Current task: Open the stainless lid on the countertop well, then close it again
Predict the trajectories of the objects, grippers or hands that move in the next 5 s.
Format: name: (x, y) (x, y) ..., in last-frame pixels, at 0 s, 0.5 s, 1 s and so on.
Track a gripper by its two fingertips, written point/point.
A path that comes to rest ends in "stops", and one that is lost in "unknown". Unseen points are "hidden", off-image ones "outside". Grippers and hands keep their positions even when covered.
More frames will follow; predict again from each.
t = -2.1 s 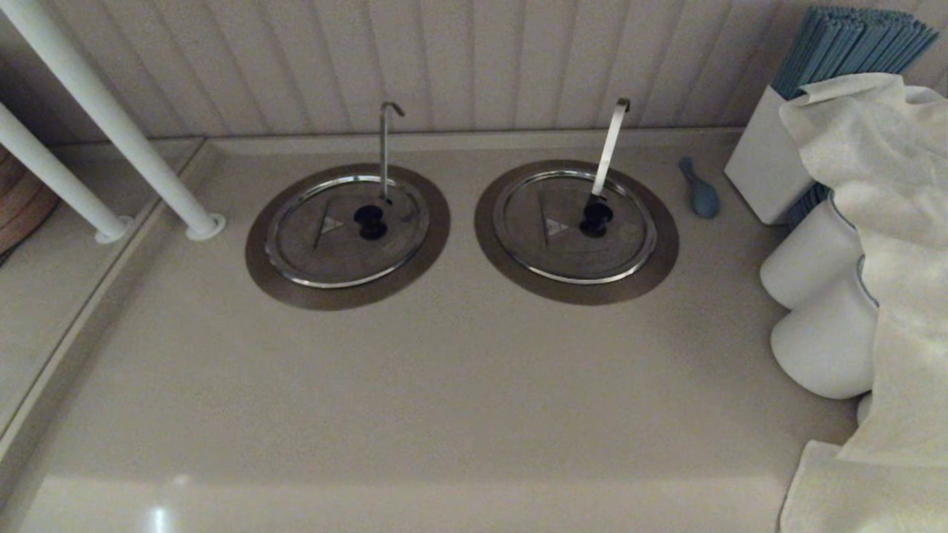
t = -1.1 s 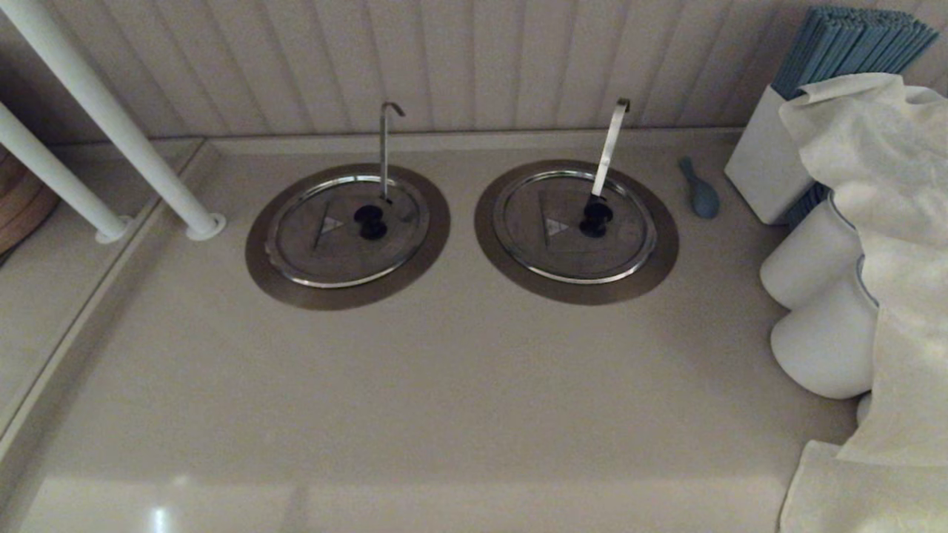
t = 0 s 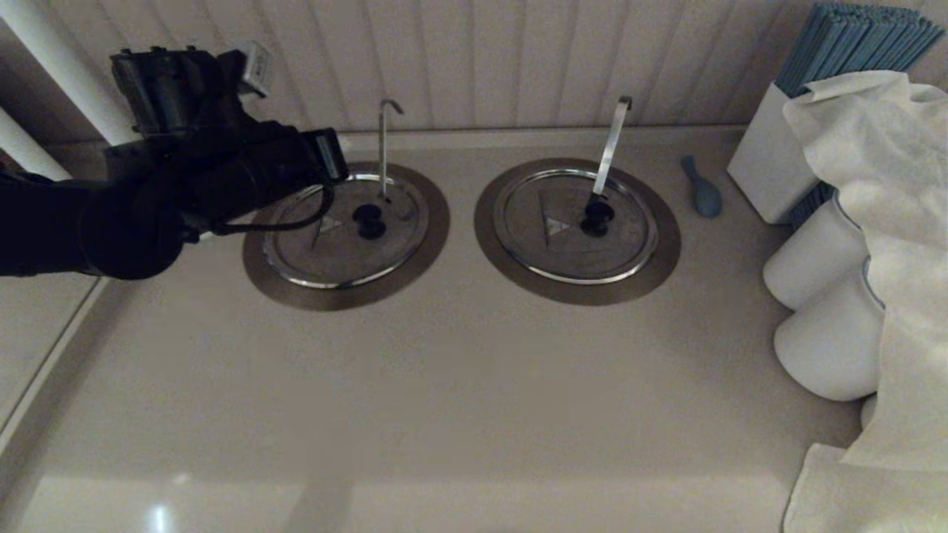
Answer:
robot's left gripper: (347, 143)/(349, 143) (347, 183)/(364, 182) (313, 189)/(360, 185) (322, 204)/(379, 200) (336, 224)/(394, 221) (340, 225)/(397, 222) (337, 232)/(394, 231) (327, 226)/(384, 227) (320, 223)/(378, 223) stops

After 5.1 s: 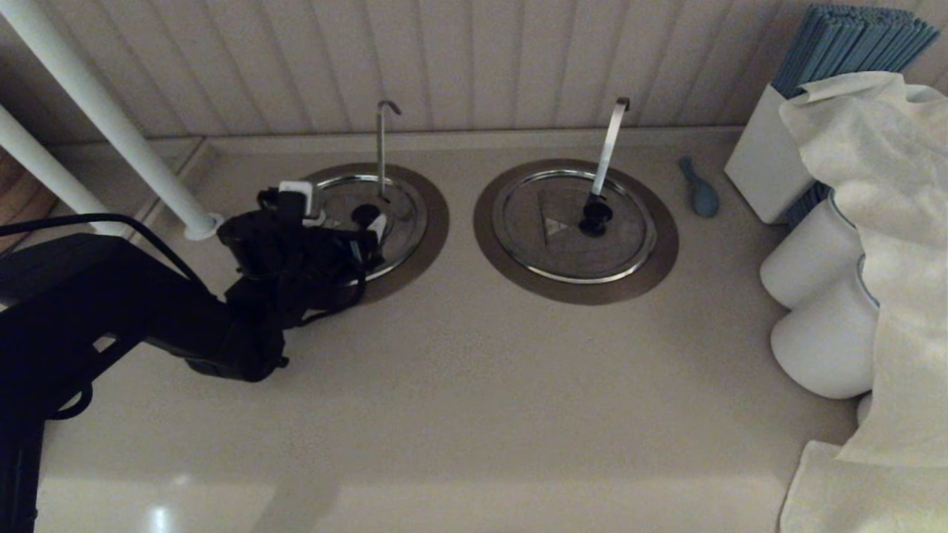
hinged stainless lid with black knob: (360, 219) (360, 219) (360, 219) (355, 214) (349, 211) (341, 208) (328, 206) (316, 204) stops
robot's left gripper: (320, 220)/(378, 222) (328, 224)/(386, 229) (320, 215)/(382, 220) (313, 202)/(377, 206) (305, 193)/(370, 197) (286, 185)/(353, 188) (266, 174)/(334, 174) (238, 161)/(309, 160) (211, 149)/(286, 147) (177, 126)/(256, 122) (221, 99)/(290, 72)

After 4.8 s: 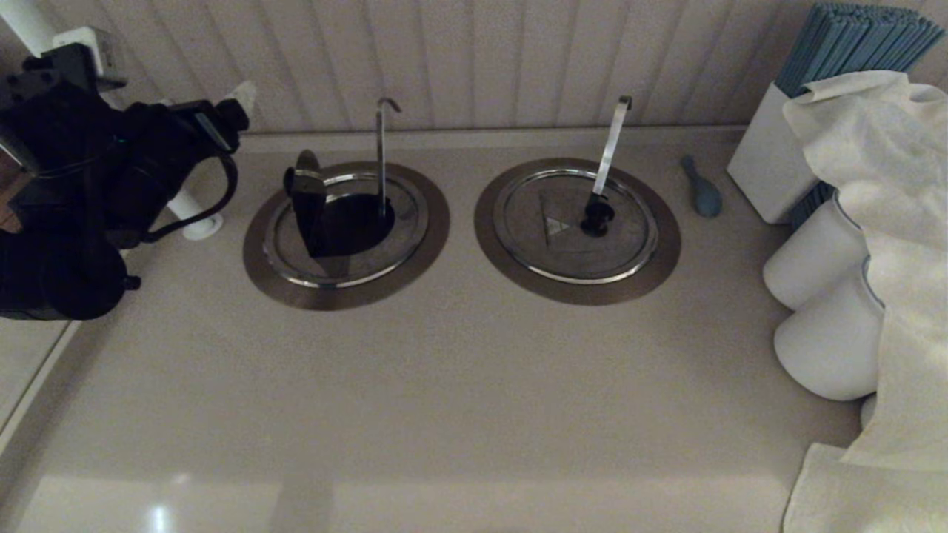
hinged stainless lid with black knob: (310, 203) (310, 203) (310, 203) (300, 207) (279, 216) stops
robot's left gripper: (180, 107)/(257, 91) (279, 108)/(348, 77) (328, 167)/(397, 153) (300, 176)/(368, 163) (312, 174)/(380, 162) (340, 174)/(404, 161) (358, 197)/(417, 182) (363, 199)/(420, 185) (376, 190)/(398, 185) (374, 188)/(388, 184) (373, 194)/(387, 190)

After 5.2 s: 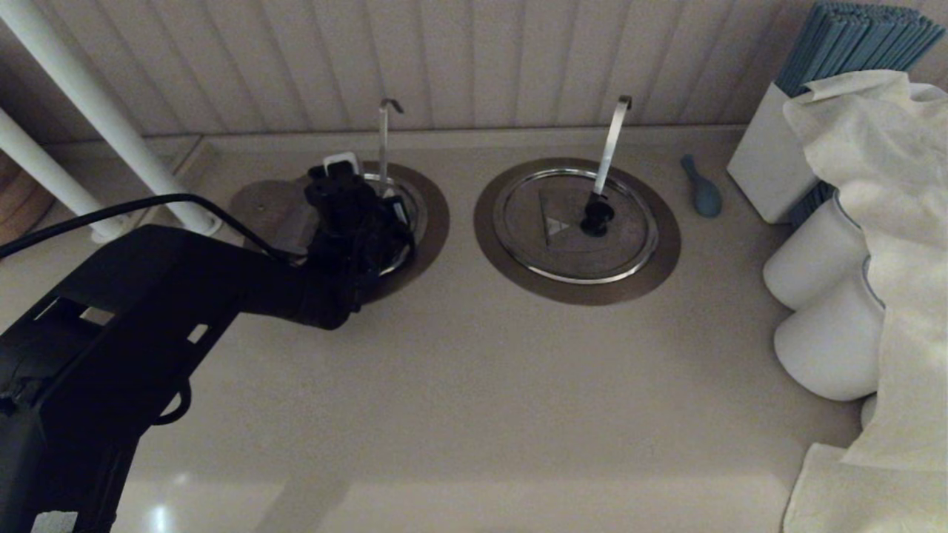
steel ladle with hooked handle: (382, 185) (383, 185) (384, 185) (383, 184) (378, 180) (372, 176) (356, 158) (345, 142) (341, 135) (333, 128) (329, 124)
robot's left gripper: (370, 198)/(391, 193) (356, 193)/(401, 182) (350, 181)/(404, 164) (369, 178)/(413, 163) (388, 169)/(393, 167) (384, 160)/(389, 158) (362, 130)/(366, 129) (330, 77)/(334, 75) (318, 49)/(322, 47) (298, 27)/(302, 25) (293, 19)/(298, 18)

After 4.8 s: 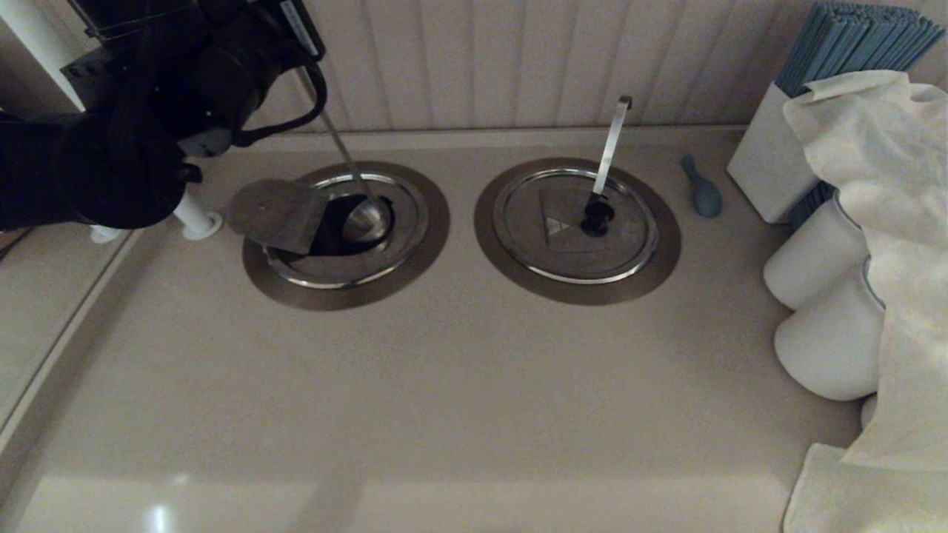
steel ladle with hooked handle: (329, 123) (331, 127) (336, 139) (325, 146) (309, 149) (307, 158) (318, 171) (328, 169) (331, 171) (331, 179) (332, 187)
robot's left gripper: (287, 14)/(293, 12) (291, 22)/(296, 20) (321, 72)/(326, 71) (315, 87)/(319, 86) (295, 98)/(300, 98) (317, 121)/(322, 120) (333, 154)/(337, 154) (336, 162)/(341, 162) (350, 160)/(354, 159) (349, 152)/(353, 151) (331, 153)/(336, 153)

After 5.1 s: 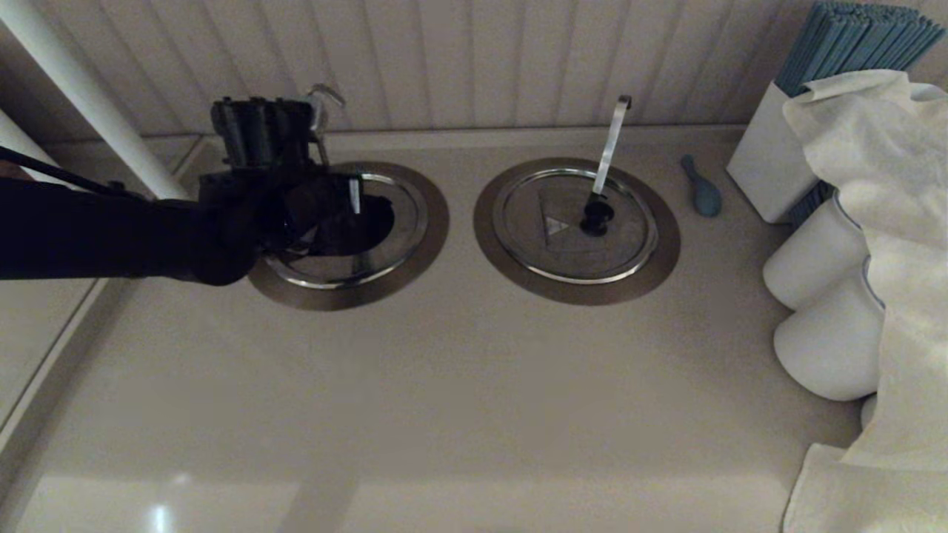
steel ladle with hooked handle: (332, 190) (340, 181) (333, 175) (334, 187) (340, 199) (331, 186) (323, 173) (317, 183) (336, 198) (356, 191) (353, 191)
robot's left gripper: (337, 175)/(341, 175) (357, 188)/(361, 187) (343, 152)/(347, 152) (343, 186)/(347, 187) (365, 201)/(369, 201) (356, 166)/(360, 165) (329, 153)/(333, 153) (325, 175)/(329, 175) (354, 197)/(357, 197) (370, 189)/(374, 189) (365, 190)/(368, 190)

